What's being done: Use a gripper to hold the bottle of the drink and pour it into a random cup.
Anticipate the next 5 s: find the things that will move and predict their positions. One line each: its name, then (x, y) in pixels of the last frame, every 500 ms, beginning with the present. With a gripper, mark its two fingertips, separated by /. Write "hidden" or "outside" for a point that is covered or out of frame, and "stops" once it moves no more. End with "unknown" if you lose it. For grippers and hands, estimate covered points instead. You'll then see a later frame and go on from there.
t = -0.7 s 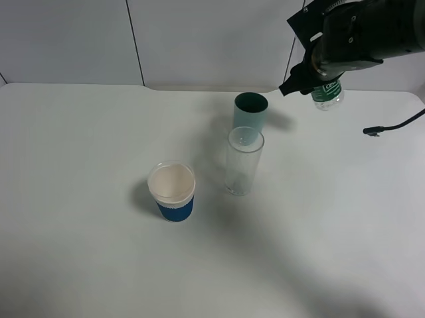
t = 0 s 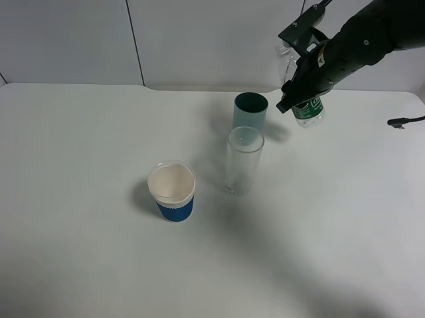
clear plastic bottle with green label: (299, 89) (322, 88) (345, 87) (348, 99) (346, 116) (343, 133) (344, 139) stops
black robot gripper: (280, 107)/(290, 87) (296, 114)/(307, 92) (312, 122)/(324, 96) (314, 128)/(328, 106) (312, 134)/(327, 118) (310, 141)/(326, 130) (311, 145)/(327, 135) (311, 150)/(327, 138) (310, 153)/(325, 140) (310, 156)/(322, 144) (312, 148)/(322, 135)

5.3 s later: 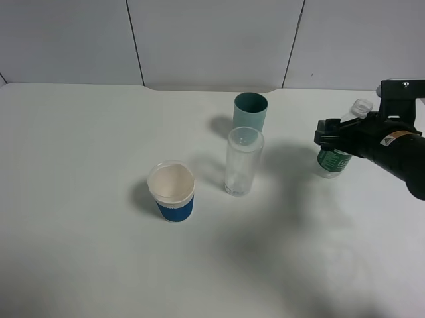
black robot gripper: (317, 138)/(324, 124) (328, 113)/(331, 95) (334, 99)/(335, 78) outside outside outside outside outside outside outside outside

